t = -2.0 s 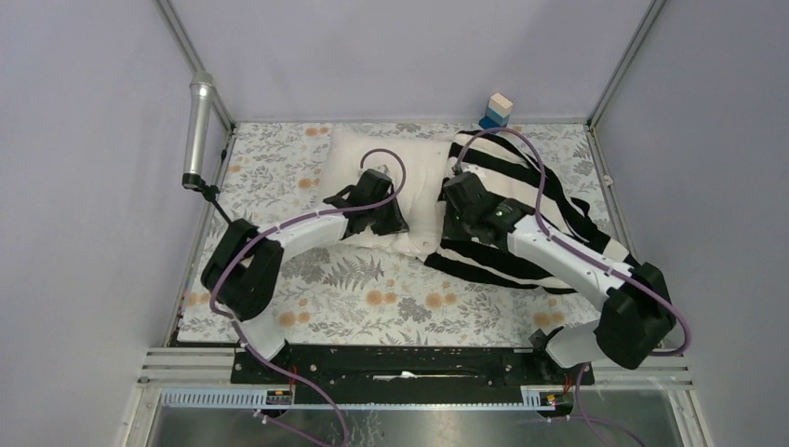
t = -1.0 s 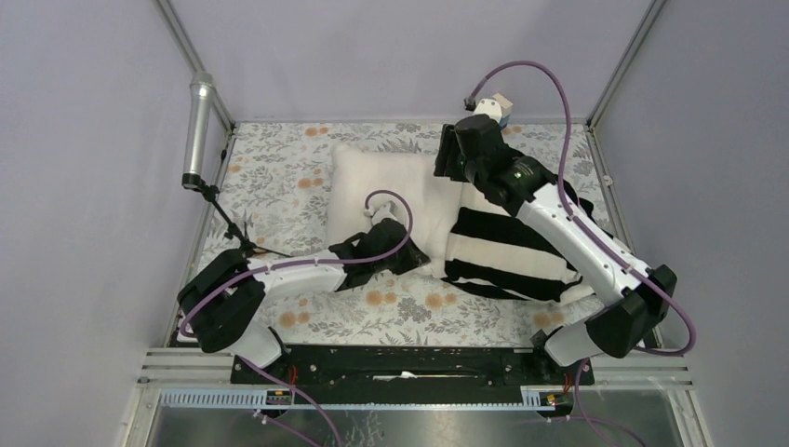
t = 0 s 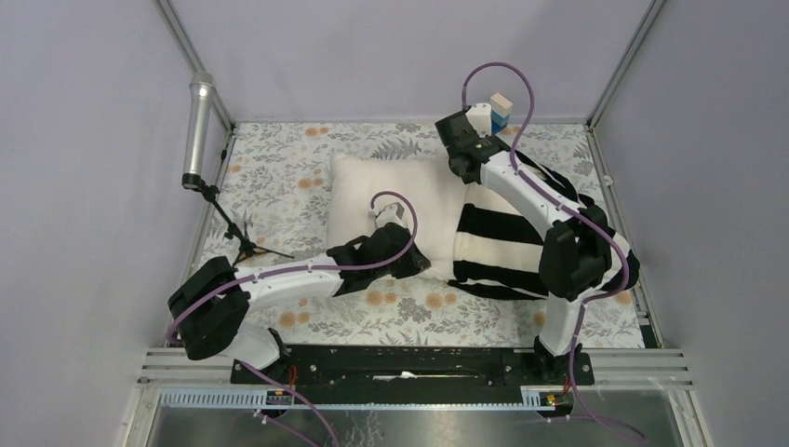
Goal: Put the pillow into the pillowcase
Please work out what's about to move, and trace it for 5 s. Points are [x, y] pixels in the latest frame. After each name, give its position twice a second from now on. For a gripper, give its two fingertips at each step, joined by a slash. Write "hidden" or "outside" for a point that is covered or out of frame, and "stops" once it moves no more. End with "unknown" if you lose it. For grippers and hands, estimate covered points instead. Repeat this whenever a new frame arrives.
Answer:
white pillow: [409, 217] [400, 228] [399, 232] [414, 230] [425, 224] [416, 216] [411, 214] [409, 216] [406, 218] [400, 221] [395, 225]
black and white striped pillowcase: [525, 230] [523, 209] [523, 202] [516, 192] [507, 180] [506, 183] [505, 190] [505, 198] [504, 205] [494, 204] [484, 203]
robot's left gripper: [428, 264]/[428, 264] [432, 273]/[433, 273] [353, 217]/[383, 205] [353, 224]/[360, 219] [363, 224]/[366, 222] [348, 212]/[350, 209] [341, 208]/[343, 205] [339, 208]/[341, 205] [348, 207]/[359, 201] [331, 160]/[369, 156] [342, 196]/[369, 196]
robot's right gripper: [483, 165]/[486, 165] [424, 179]/[424, 179] [432, 176]/[432, 176] [415, 174]/[415, 174] [396, 174]/[398, 174] [445, 192]/[480, 193] [477, 228]/[495, 230] [452, 228]/[452, 228] [439, 186]/[439, 186] [440, 161]/[440, 161] [433, 149]/[435, 150]

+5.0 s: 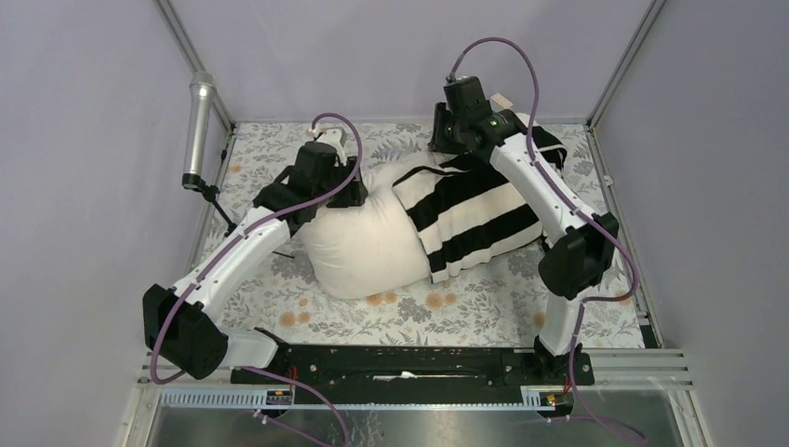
white pillow: [394, 225] [394, 229] [394, 233] [395, 236] [396, 239] [397, 241] [402, 233] [409, 222] [413, 214] stops
black and white striped pillowcase: [483, 202] [487, 194] [491, 186] [490, 185] [485, 190] [480, 194] [481, 188] [486, 179] [489, 173] stops
robot's left gripper: [349, 194]/[366, 193] [360, 195]/[361, 194] [359, 200]/[360, 200] [365, 197]/[366, 197] [353, 186]/[378, 170] [336, 250]/[367, 241] [383, 252]/[384, 251] [387, 241]/[389, 241] [395, 230]/[396, 229] [390, 229]/[391, 228] [387, 228]/[389, 227]
robot's right gripper: [429, 147]/[440, 148] [406, 186]/[445, 178] [426, 180]/[434, 178] [371, 197]/[371, 197] [395, 164]/[409, 165] [408, 177]/[445, 173] [450, 238]/[488, 233] [462, 236]/[475, 235] [364, 245]/[364, 245] [431, 228]/[466, 226] [433, 204]/[465, 201]

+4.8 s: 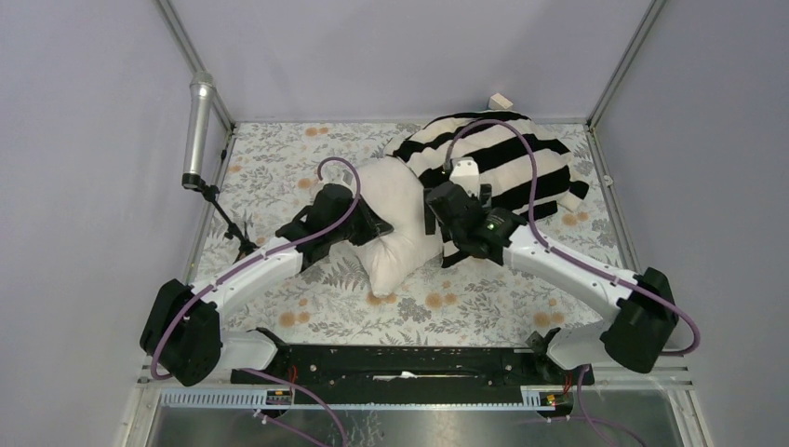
white pillow: [414, 214] [413, 211] [408, 218] [403, 201] [401, 187] [401, 180] [401, 174] [401, 172] [401, 171] [402, 205] [395, 225]
black and white striped pillowcase: [491, 173] [487, 171] [495, 207] [495, 184] [493, 166] [492, 167] [491, 168] [491, 167] [495, 162] [492, 146] [485, 173]
robot's left gripper: [388, 228]/[390, 227] [385, 223]/[387, 222] [382, 213]/[384, 212] [361, 194]/[393, 190] [328, 206]/[367, 203] [357, 187]/[358, 187] [369, 181]/[369, 181] [368, 181]/[369, 181] [365, 179]/[366, 179] [389, 173]/[389, 173] [368, 187]/[368, 187]
robot's right gripper: [436, 217]/[473, 214] [438, 190]/[438, 190] [408, 194]/[408, 194] [409, 151]/[409, 151] [399, 143]/[399, 143] [394, 129]/[431, 128] [436, 213]/[466, 209] [434, 204]/[461, 206] [454, 172]/[461, 172] [424, 142]/[424, 142] [392, 176]/[392, 176]

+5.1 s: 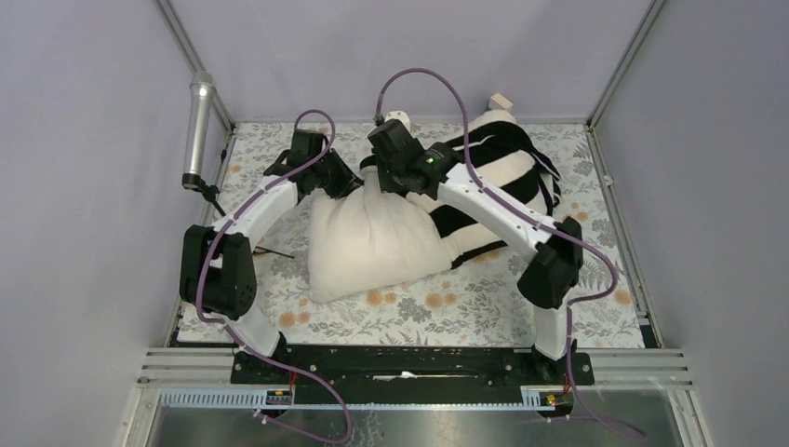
black and white striped pillowcase: [483, 185] [491, 195] [491, 194] [491, 192] [492, 219] [494, 231] [494, 216] [486, 167] [476, 163] [476, 163] [478, 171]
robot's left gripper: [366, 187]/[367, 186] [314, 179]/[345, 165] [311, 230]/[341, 216] [332, 219]/[334, 218] [349, 214]/[351, 213] [336, 215]/[337, 214] stops
robot's right gripper: [387, 182]/[387, 182] [399, 155]/[403, 155] [410, 186]/[439, 181] [456, 204]/[459, 204] [380, 199]/[380, 199] [416, 200]/[440, 195] [440, 246]/[470, 243] [411, 151]/[440, 150] [454, 186]/[483, 187] [457, 210]/[476, 211] [469, 204]/[469, 204]

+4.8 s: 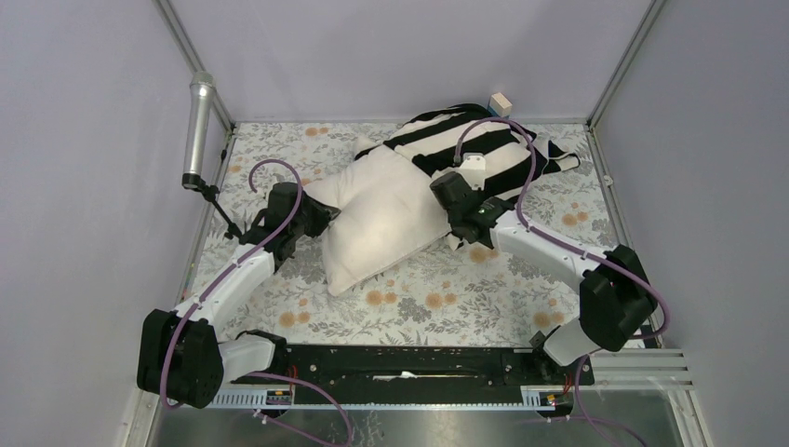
white pillow: [392, 212] [388, 216] [387, 224] [387, 225] [386, 224] [373, 202] [375, 208] [380, 209] [383, 210] [385, 210] [403, 205]
black and white striped pillowcase: [476, 163] [483, 187] [508, 226] [511, 230] [512, 229] [499, 218] [503, 221] [503, 216] [503, 211] [503, 208] [528, 175]
robot's left gripper: [335, 213]/[336, 211] [341, 216]/[342, 214] [350, 211]/[351, 210] [349, 214]/[350, 213] [350, 211]/[352, 210] [355, 176]/[356, 175] [360, 176]/[361, 176] [354, 181]/[356, 180] [332, 199]/[363, 188] [314, 227]/[350, 222] [379, 216]/[380, 216]
robot's right gripper: [463, 209]/[470, 209] [396, 237]/[396, 237] [394, 232]/[429, 225] [419, 188]/[448, 184] [444, 168]/[444, 168] [411, 163]/[411, 163] [377, 167]/[402, 162] [418, 205]/[456, 198] [432, 237]/[447, 234] [436, 200]/[436, 200] [437, 143]/[437, 143]

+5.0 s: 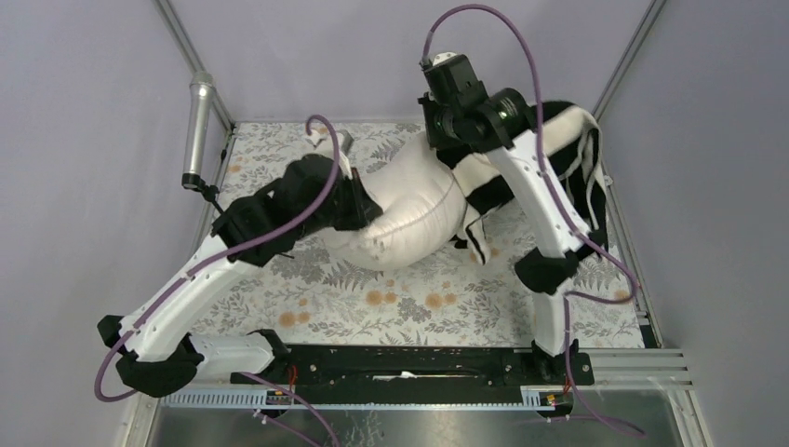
white pillow: [404, 205] [392, 201] [392, 200] [393, 200] [393, 223] [389, 238] [387, 235] [393, 235] [394, 234] [391, 228] [385, 207]
black and white striped pillowcase: [530, 173] [493, 153] [491, 151] [481, 141] [493, 203] [507, 232] [506, 207] [508, 207] [491, 204] [480, 214] [476, 200]
robot's left gripper: [378, 209]/[379, 209] [347, 189]/[348, 189] [345, 185]/[346, 185] [344, 185]/[344, 184] [359, 190]/[359, 189] [346, 168]/[369, 147] [320, 225]/[349, 209] [343, 237]/[356, 224] [360, 225]/[360, 224] [349, 217]/[367, 201] [324, 232]/[356, 220]
robot's right gripper: [432, 140]/[432, 140] [383, 141]/[418, 134] [436, 180]/[476, 176] [455, 168]/[455, 168] [367, 181]/[367, 181] [415, 160]/[415, 160] [387, 146]/[423, 141] [424, 228]/[458, 219] [373, 217]/[373, 217] [403, 191]/[403, 191] [389, 149]/[389, 149]

